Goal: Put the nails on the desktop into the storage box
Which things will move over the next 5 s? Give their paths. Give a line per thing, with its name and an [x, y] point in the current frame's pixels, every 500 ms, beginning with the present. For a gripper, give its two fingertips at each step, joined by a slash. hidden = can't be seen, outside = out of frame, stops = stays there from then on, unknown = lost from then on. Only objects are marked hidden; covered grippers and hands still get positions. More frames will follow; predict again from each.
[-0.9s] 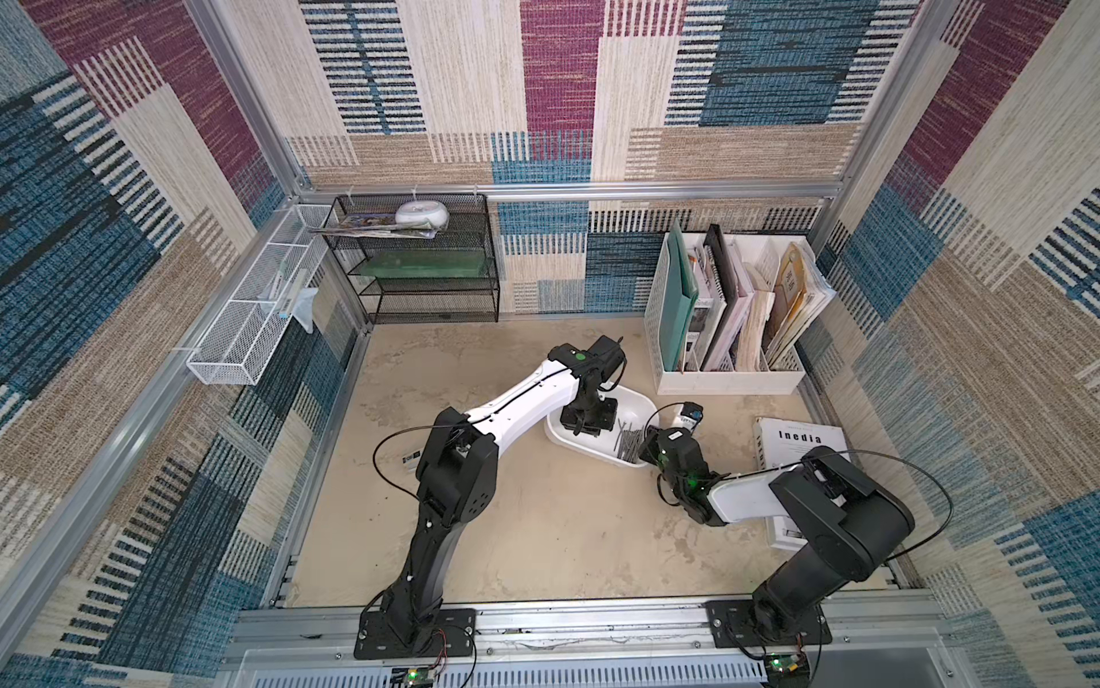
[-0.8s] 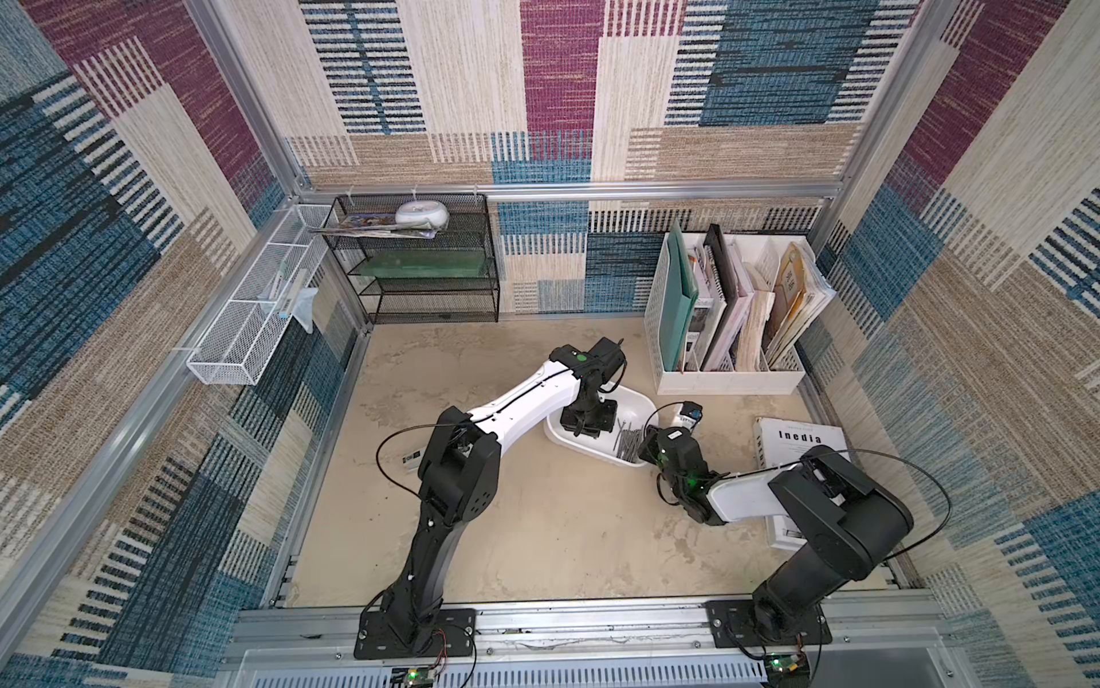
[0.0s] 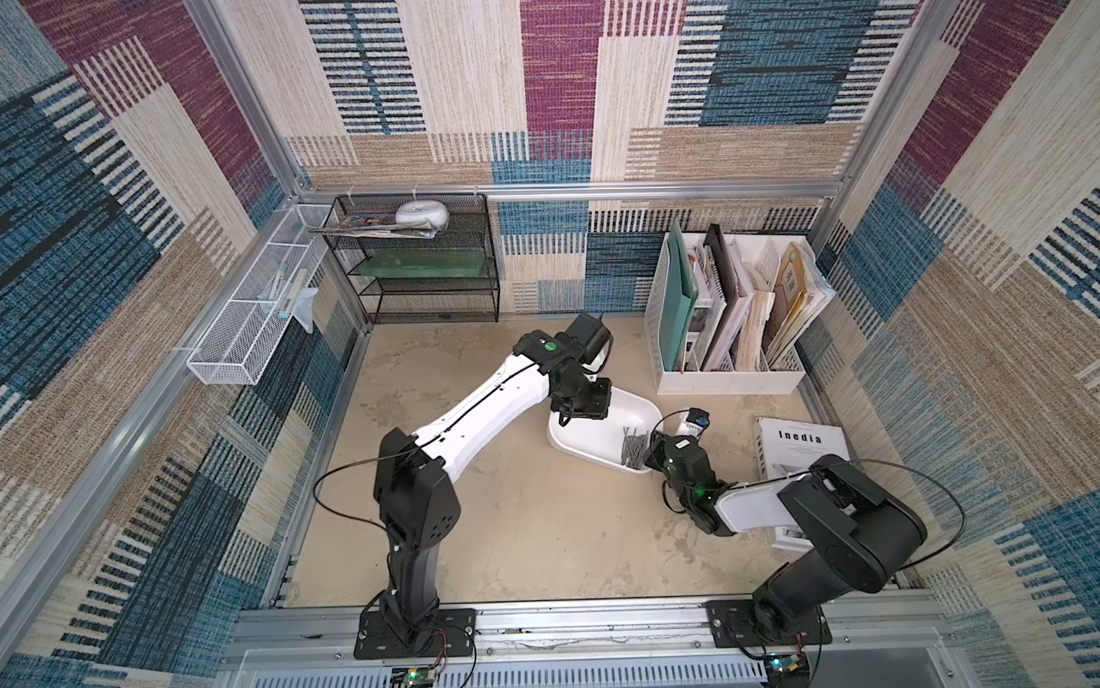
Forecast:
white plastic storage box: [605, 428] [598, 421] [574, 428] [565, 430] stops
pile of grey nails: [634, 449] [627, 442] [610, 442] [598, 444] stops
robot's left gripper: [591, 415]/[606, 415] [514, 463]/[530, 462] [476, 510]/[492, 506] [471, 516]/[487, 511] [471, 515]/[487, 510] [463, 494]/[488, 487] [392, 445]/[440, 427] [403, 438]/[447, 432] [420, 418]/[457, 416] stops
robot's right gripper: [655, 432]/[658, 433] [647, 425]/[649, 426] [626, 419]/[629, 419] [621, 426]/[624, 426] [607, 430]/[618, 431] [607, 404]/[631, 407] [692, 388]/[739, 396] [738, 425]/[784, 441] [736, 412]/[783, 424] [723, 401]/[769, 407] [724, 402]/[769, 407]

